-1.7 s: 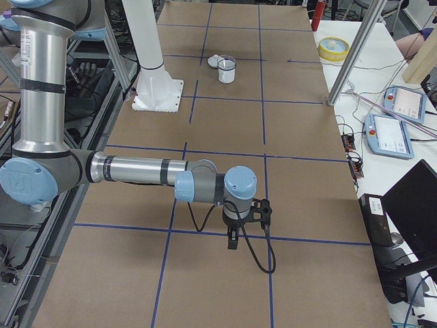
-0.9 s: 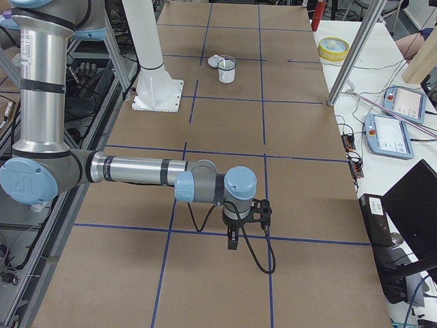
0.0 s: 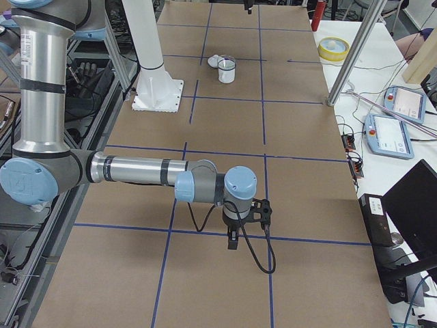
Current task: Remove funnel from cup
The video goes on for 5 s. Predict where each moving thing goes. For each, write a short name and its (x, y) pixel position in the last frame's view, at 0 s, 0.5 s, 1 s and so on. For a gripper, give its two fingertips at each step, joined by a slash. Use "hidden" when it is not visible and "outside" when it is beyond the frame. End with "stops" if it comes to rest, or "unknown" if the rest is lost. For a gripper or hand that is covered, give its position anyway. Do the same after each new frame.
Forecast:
robot's left gripper: (244, 14)/(247, 18) (229, 35)/(233, 40) (220, 50)/(224, 58) (225, 58)/(229, 65) (226, 62)/(228, 70) (225, 65)/(227, 71) (225, 67)/(227, 72) (225, 70)/(226, 72) (225, 70)/(225, 72) (225, 70)/(225, 71) (228, 61)/(229, 61)

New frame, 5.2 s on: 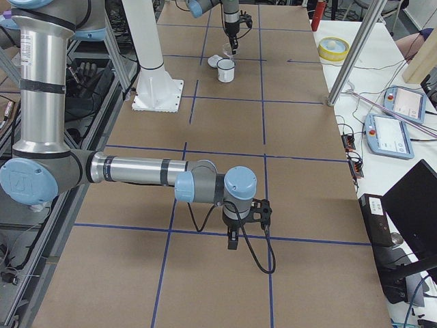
clear funnel: (229, 52) (248, 53) (267, 55) (279, 57) (287, 60) (283, 66) (279, 70) (275, 70) (270, 70) (268, 71) (267, 73)
robot's left gripper: (232, 57)/(232, 57) (249, 50)/(249, 51) (270, 54)/(270, 54) (287, 55)/(287, 55) (287, 58)/(287, 58) (282, 65)/(282, 64) (280, 66)/(280, 66) (277, 66)/(281, 63) (264, 61)/(271, 58) (248, 52)/(256, 53) (235, 47)/(242, 52)

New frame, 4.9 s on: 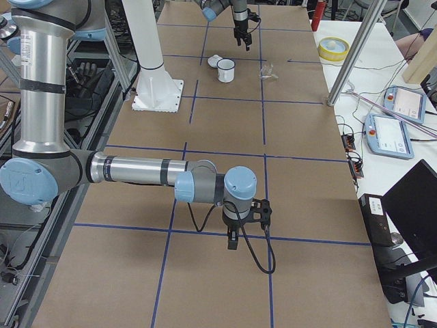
white lid with knob: (215, 61) (215, 61) (215, 61) (215, 61) (215, 61) (215, 61) (215, 60) (216, 53) (216, 46) (221, 49) (225, 53)
robot's left gripper: (238, 48)/(245, 53) (224, 48)/(231, 54) (214, 53)/(220, 60) (210, 56)/(215, 63) (213, 56)/(218, 62) (214, 57)/(218, 62) (213, 57)/(217, 62) (214, 57)/(216, 59) (214, 44)/(216, 46) (219, 39)/(222, 41) (224, 49)/(227, 52)

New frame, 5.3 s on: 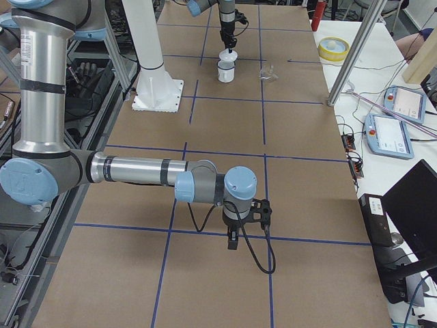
robot's left gripper: (226, 53)/(229, 55) (225, 56)/(228, 59) (224, 57)/(227, 60) (223, 58)/(226, 61) (223, 58)/(225, 61) (223, 58)/(226, 61) (223, 59)/(226, 62) (223, 59)/(226, 62) (222, 56)/(228, 62) (236, 39)/(241, 47) (251, 5)/(253, 12)

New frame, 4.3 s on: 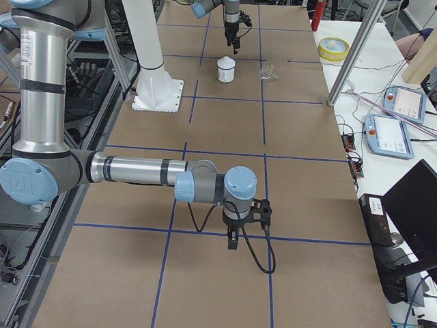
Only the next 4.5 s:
robot's left gripper: (227, 49)/(233, 56) (248, 18)/(251, 25) outside outside stops

